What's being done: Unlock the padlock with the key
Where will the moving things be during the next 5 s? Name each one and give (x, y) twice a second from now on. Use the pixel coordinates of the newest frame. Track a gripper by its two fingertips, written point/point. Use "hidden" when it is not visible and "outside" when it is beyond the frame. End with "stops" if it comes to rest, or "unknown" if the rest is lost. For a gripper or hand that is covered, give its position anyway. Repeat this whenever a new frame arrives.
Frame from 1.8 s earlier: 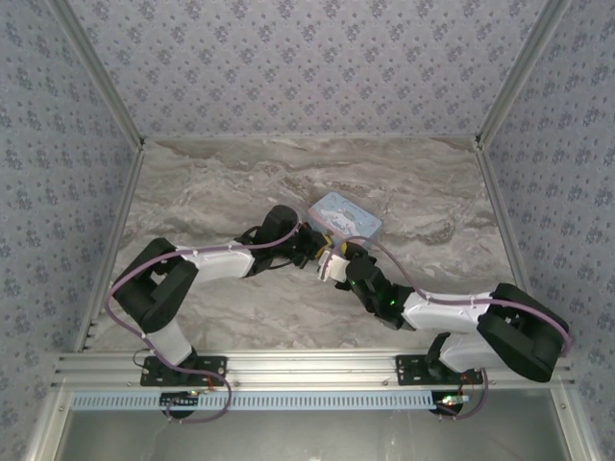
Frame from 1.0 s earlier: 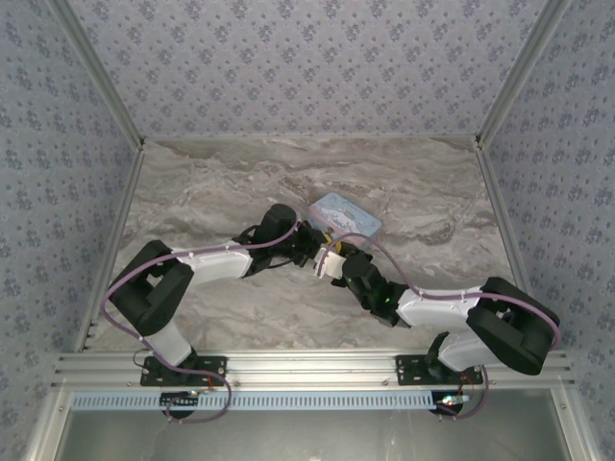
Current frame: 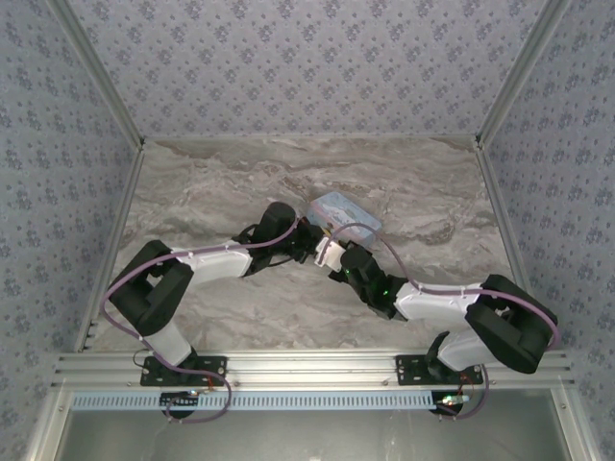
light blue cartoon tin box: (344, 220) (343, 219) (343, 219) (350, 220) (361, 215) (369, 216) stops
small teal padlock: hidden hidden hidden (341, 246) (360, 244) (373, 247) stops
robot's left gripper: (327, 239)/(327, 238) (326, 237)/(326, 237) (327, 242)/(329, 238) (317, 245)/(324, 234) (300, 225)/(312, 211) (313, 220)/(327, 206) (315, 214)/(331, 200) (318, 218)/(336, 203) (332, 219)/(351, 206) (334, 230)/(354, 218) (333, 231)/(353, 219)
robot's right gripper: (335, 244)/(335, 244) (333, 244)/(334, 244) (336, 248)/(336, 248) (347, 261)/(348, 260) (362, 259)/(363, 259) (371, 262)/(372, 263) (377, 258)/(386, 264) (383, 246)/(403, 259) (385, 232)/(399, 246) (383, 230)/(398, 242) (369, 236)/(382, 245)

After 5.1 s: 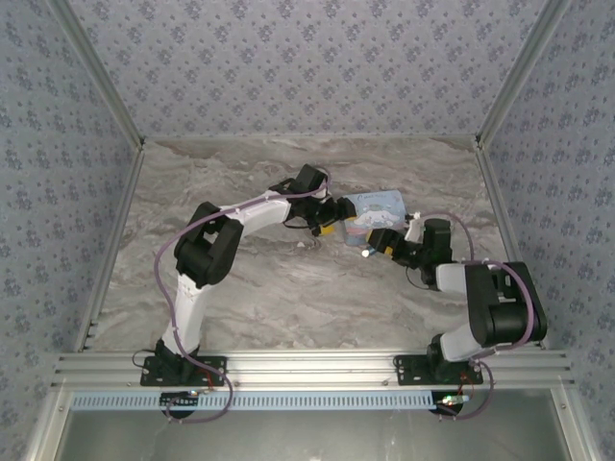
light blue cartoon tin box: (374, 217) (374, 217) (373, 218) (373, 219) (372, 220) (371, 220) (372, 220) (369, 221) (359, 221) (352, 220) (346, 218)
small teal padlock: (373, 248) (373, 248) (371, 248) (369, 250) (371, 252) (372, 252) (380, 249) (384, 246) (387, 249) (389, 254) (390, 258)
small silver key: (366, 254) (365, 254) (363, 252) (363, 255) (365, 259) (368, 259) (375, 256) (379, 252) (383, 256) (385, 261) (386, 266)
robot's left gripper: (333, 231)/(353, 219) (333, 231)/(353, 220) (333, 231)/(353, 220) (333, 232)/(353, 220) (332, 232)/(352, 220) (330, 233)/(350, 222) (329, 237)/(349, 226) (328, 240)/(348, 228) (318, 239)/(338, 226) (307, 234)/(326, 221) (293, 224)/(319, 211)
robot's right gripper: (367, 236)/(381, 244) (366, 235)/(377, 242) (368, 239)/(375, 243) (369, 243)/(374, 245) (373, 245)/(373, 245) (376, 247)/(376, 247) (384, 242)/(384, 243) (389, 240)/(389, 240) (392, 243)/(392, 243) (396, 246)/(397, 246) (395, 254)/(395, 254)

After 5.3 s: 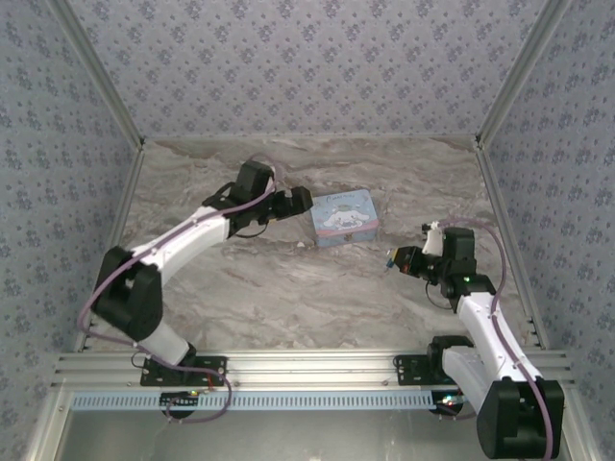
small teal padlock: (390, 261) (377, 273) (364, 284) (351, 296) (343, 298) stops
small silver key: (386, 269) (375, 281) (363, 294) (352, 306) (344, 308) stops
robot's left gripper: (281, 211)/(308, 201) (242, 213)/(272, 211) (206, 222)/(239, 219) (204, 223)/(238, 222) (204, 223)/(238, 223) (206, 222)/(241, 222) (195, 213)/(232, 210) (181, 215)/(218, 210) (170, 222)/(207, 216) (159, 236)/(194, 227) (167, 234)/(202, 229)
robot's right gripper: (393, 254)/(394, 255) (377, 252)/(377, 253) (354, 268)/(354, 268) (350, 290)/(350, 290) (343, 292)/(343, 292) (336, 286)/(344, 288) (356, 249)/(371, 251) (400, 225)/(425, 231) (435, 229)/(466, 245) (440, 237)/(471, 251) (423, 223)/(456, 227)

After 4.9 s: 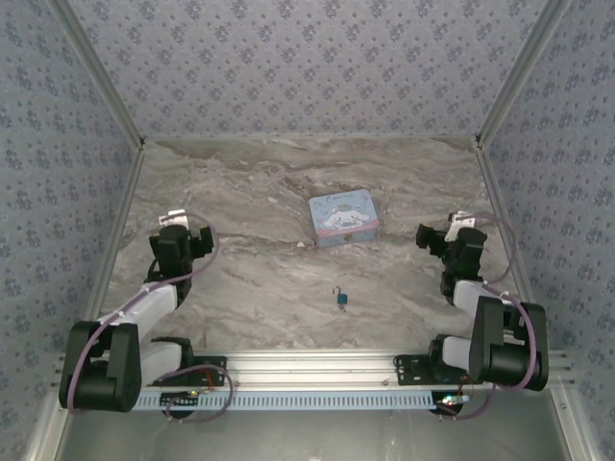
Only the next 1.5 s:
robot's left gripper: (165, 235)/(200, 228) (170, 231)/(205, 227) (170, 231)/(204, 227) (172, 220)/(204, 216)
robot's right gripper: (426, 225)/(459, 231) (409, 225)/(442, 226) (409, 216)/(442, 217) (410, 217)/(442, 219)

